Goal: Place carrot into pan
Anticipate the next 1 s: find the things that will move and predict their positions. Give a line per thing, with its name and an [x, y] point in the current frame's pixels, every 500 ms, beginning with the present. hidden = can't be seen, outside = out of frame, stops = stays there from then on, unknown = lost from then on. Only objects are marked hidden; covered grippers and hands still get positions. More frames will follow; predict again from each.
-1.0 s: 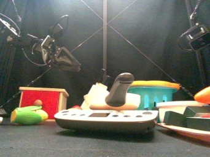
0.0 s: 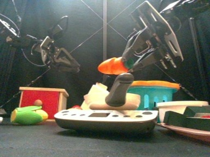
orange toy carrot: [115, 66] [117, 77] hidden
robot's right gripper: [134, 55] [136, 69] [133, 70]

